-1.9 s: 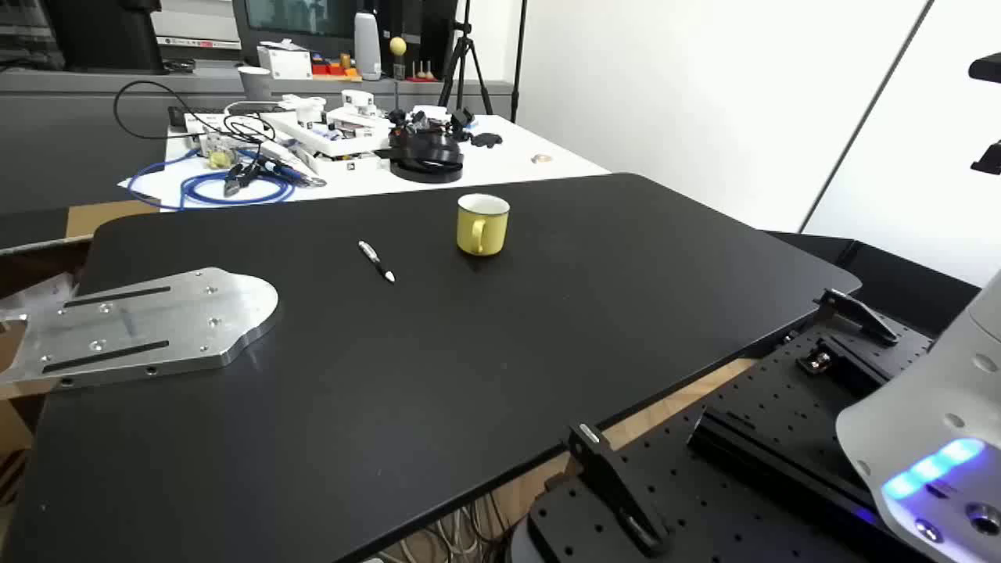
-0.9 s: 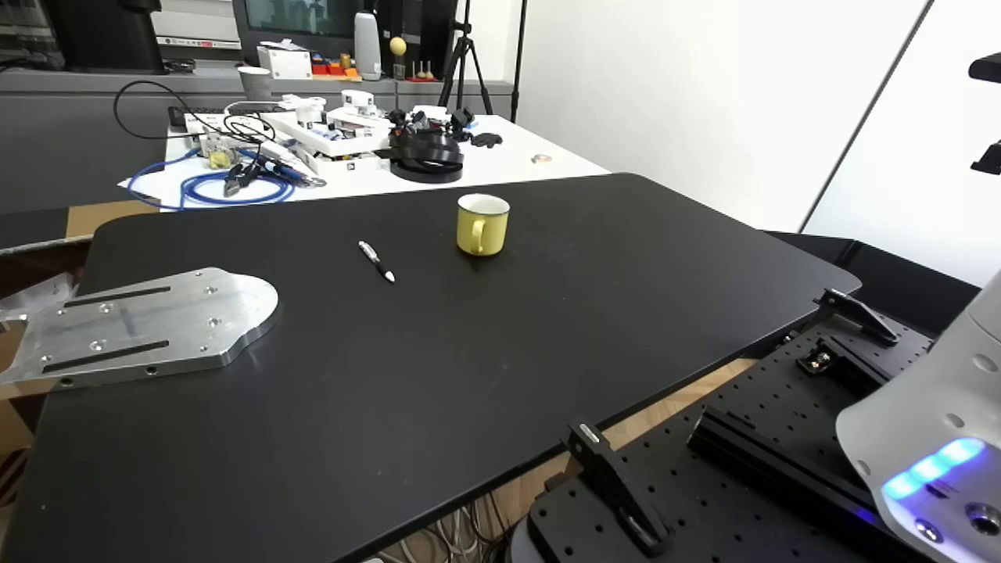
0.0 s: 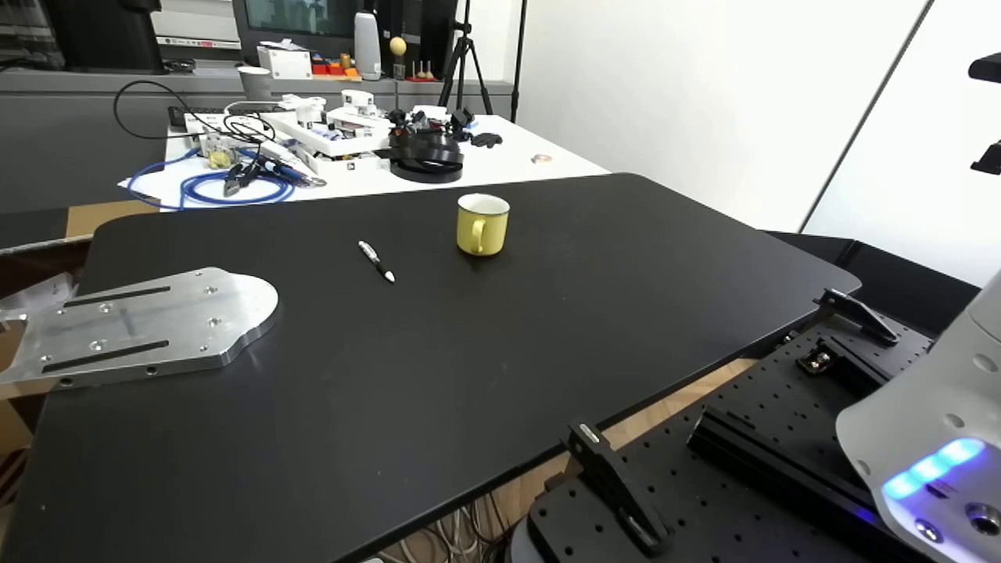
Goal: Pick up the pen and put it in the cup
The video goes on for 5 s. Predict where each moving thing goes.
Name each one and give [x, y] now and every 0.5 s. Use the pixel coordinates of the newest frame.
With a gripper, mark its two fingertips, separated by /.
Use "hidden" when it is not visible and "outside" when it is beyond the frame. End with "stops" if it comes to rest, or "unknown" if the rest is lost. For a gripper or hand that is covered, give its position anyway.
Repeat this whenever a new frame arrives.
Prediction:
gripper: outside outside outside outside outside outside [417, 12]/[362, 10] [413, 80]/[362, 81] [388, 146]/[337, 153] [394, 186]/[342, 196] [400, 202]/[348, 213]

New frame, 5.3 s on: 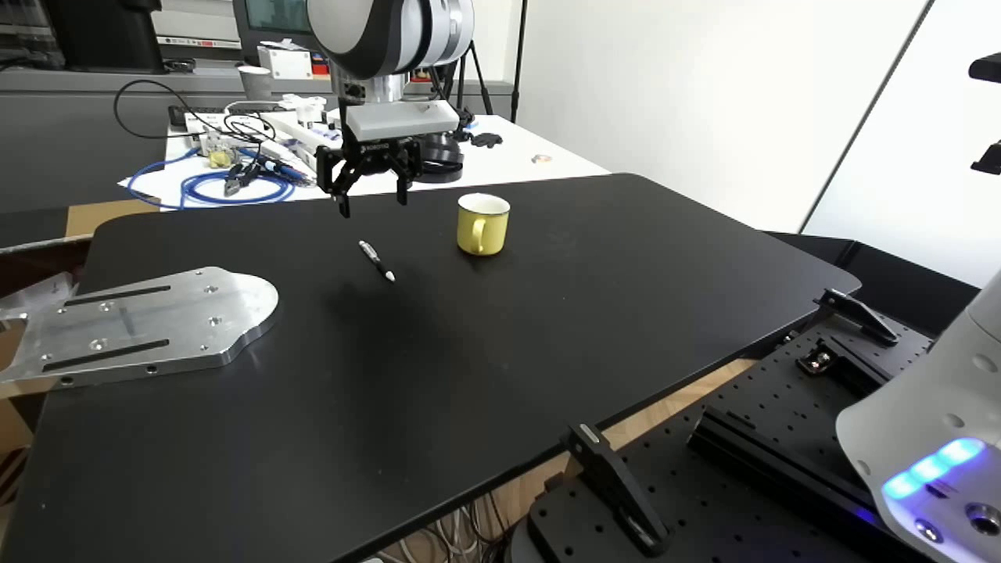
black and white pen: [377, 261] [377, 261] [377, 261] [377, 261] [377, 261] [378, 258] [385, 233] [409, 191] [443, 167] [474, 150] [491, 159]
gripper: [400, 202]/[348, 213] [402, 210]/[351, 222] [408, 234]/[358, 246] [407, 244]/[357, 255] [394, 260]/[367, 265] [382, 261]/[375, 262] [383, 237]/[376, 238] [413, 186]/[406, 187] [451, 165]/[444, 163] [477, 158]/[471, 156] [492, 162]/[485, 159]

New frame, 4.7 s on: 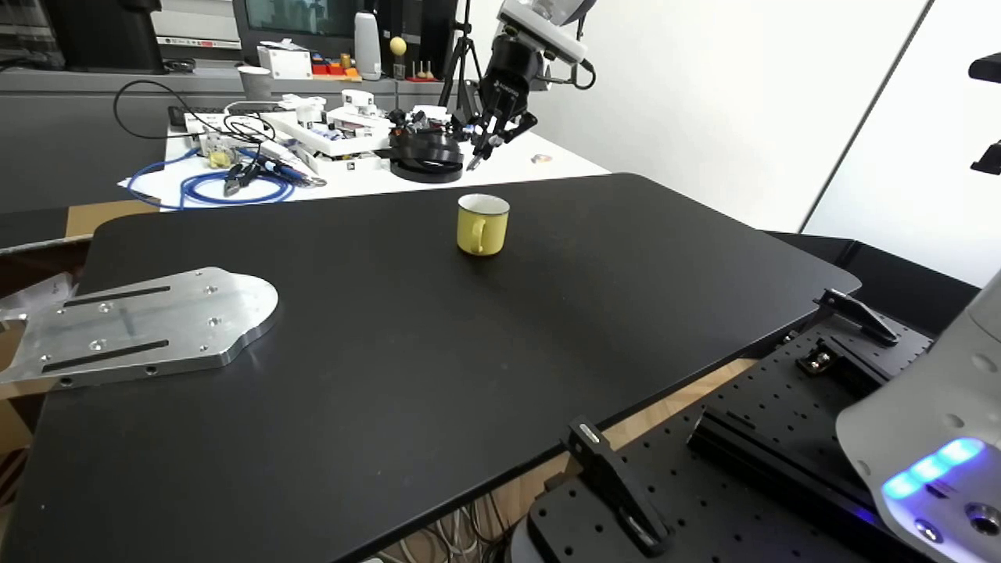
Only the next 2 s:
black and white pen: [482, 152] [498, 165] [499, 183] [492, 205] [486, 221]
gripper: [485, 159]/[478, 155] [500, 167]/[494, 164] [510, 188]/[504, 185] [494, 206]/[487, 202] [475, 184]/[445, 166]

